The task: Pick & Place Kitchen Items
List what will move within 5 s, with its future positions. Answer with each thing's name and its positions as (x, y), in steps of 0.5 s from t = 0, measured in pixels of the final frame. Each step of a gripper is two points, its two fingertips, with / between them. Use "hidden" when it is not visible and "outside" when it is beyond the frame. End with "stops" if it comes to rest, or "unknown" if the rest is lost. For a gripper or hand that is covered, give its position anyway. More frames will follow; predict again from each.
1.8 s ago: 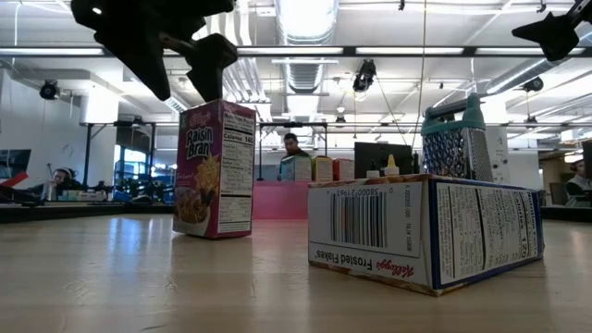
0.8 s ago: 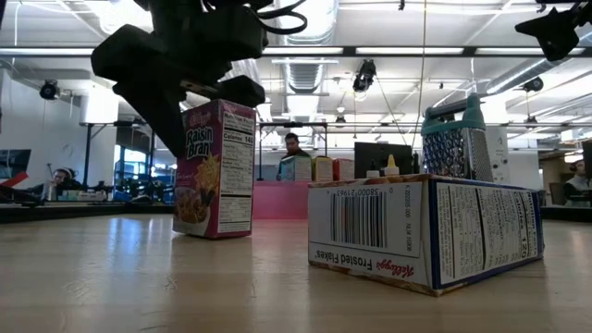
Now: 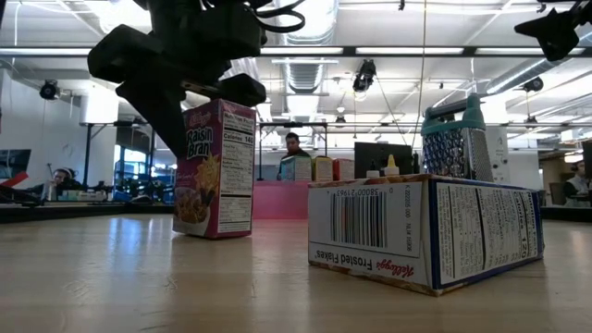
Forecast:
purple Raisin Bran cereal box: (215, 170) (214, 170) (220, 164) (250, 137) (279, 116) (309, 112) (337, 147) (333, 176) (334, 184) stops
robot's left gripper: (233, 158)/(182, 153) (229, 157)/(188, 154) (224, 157)/(195, 154) (253, 122)/(244, 122) (274, 99)/(281, 95) (298, 105)/(303, 103) (331, 138)/(337, 138) (321, 169)/(326, 172) (322, 176)/(329, 179) (321, 165)/(331, 168) (306, 126)/(314, 126)

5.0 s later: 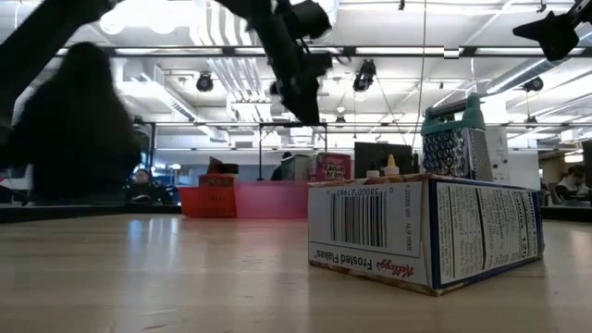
robot's left gripper: (306, 126)/(314, 126) (313, 52)/(323, 40) (292, 37)/(306, 36) (216, 75)/(228, 82) (190, 103)/(197, 98) (176, 107)/(182, 102) stops
robot's right gripper: outside/(513, 33) (537, 2)/(515, 31) (535, 4)/(516, 29) (535, 3)/(516, 30) outside/(509, 5) outside outside outside outside outside/(412, 16) (504, 95)/(406, 109)

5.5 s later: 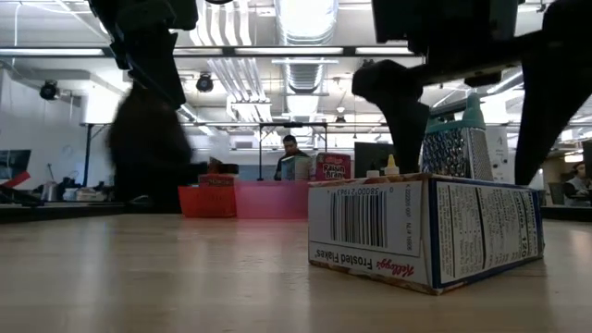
blue Frosted Flakes cereal box: (426, 229) (424, 229) (424, 229) (424, 229) (424, 229) (412, 227) (399, 215) (356, 149) (312, 98) (327, 155) (325, 160)
robot's right gripper: (515, 176)/(410, 172) (518, 190)/(413, 184) (533, 172)/(423, 179) (533, 184)/(422, 188) (536, 237)/(423, 225) (535, 258)/(420, 240) (494, 244)/(415, 232) (430, 171)/(374, 156) (351, 102)/(313, 65) (339, 127)/(297, 104) (340, 143)/(294, 117)

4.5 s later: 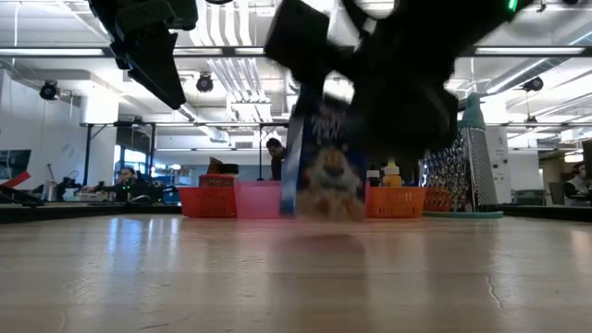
blue Frosted Flakes cereal box: (327, 155) (325, 160) (323, 164) (321, 166) (322, 166) (317, 167) (312, 169) stops
robot's right gripper: (339, 127)/(297, 104) (340, 143)/(294, 117) (344, 144)/(291, 113) (344, 143)/(289, 109) (344, 143)/(289, 109) (346, 140)/(287, 104) (342, 128)/(285, 84) (360, 75)/(328, 10) (447, 31)/(438, 10) outside/(463, 7) outside

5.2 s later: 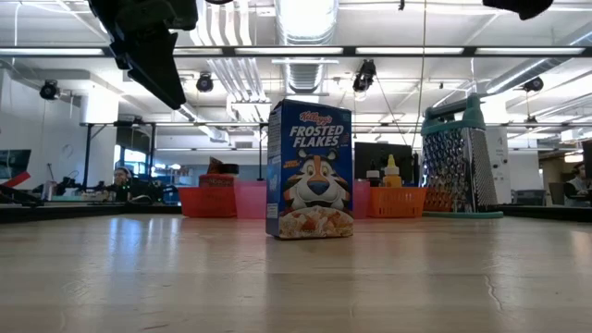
blue Frosted Flakes cereal box: (310, 169) (310, 169) (310, 169) (310, 169) (310, 169) (312, 170) (374, 192) (466, 223) (475, 225) stops
robot's left gripper: (176, 107)/(182, 102) (192, 99)/(201, 88) (256, 56)/(264, 31) (284, 41)/(305, 17) (295, 57)/(321, 43) (289, 90)/(319, 76) (296, 129)/(325, 122) (317, 119)/(349, 105) (324, 125)/(316, 124) (355, 119)/(318, 131) (398, 163)/(367, 177)
robot's right gripper: outside/(482, 2) outside/(495, 17) stops

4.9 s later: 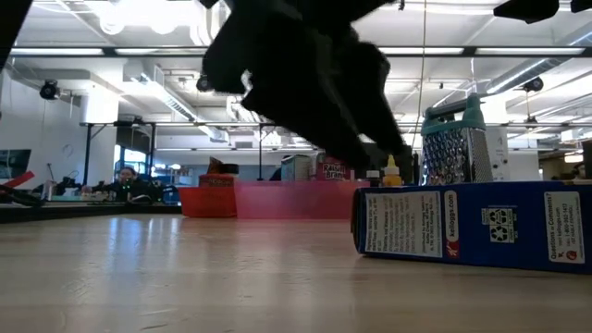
blue Frosted Flakes cereal box: (475, 225) (475, 225) (475, 225) (462, 224) (268, 128) (188, 110) (200, 126) (264, 97) (337, 57) (352, 42) (354, 41)
robot's left gripper: (393, 144)/(360, 154) (399, 178)/(375, 188) (391, 216)/(372, 233) (385, 219)/(369, 231) (223, 136)/(201, 126) (154, 81)/(134, 61) (157, 107)/(116, 96) (296, 65)/(261, 89) (345, 16)/(309, 47) (340, 5)/(307, 40) (336, 10)/(307, 46)
robot's right gripper: outside/(494, 14) outside/(494, 15) outside/(494, 14) outside/(494, 15) outside/(494, 14) outside/(494, 15) outside/(494, 14) outside/(492, 3) outside outside/(464, 16) outside/(436, 8)

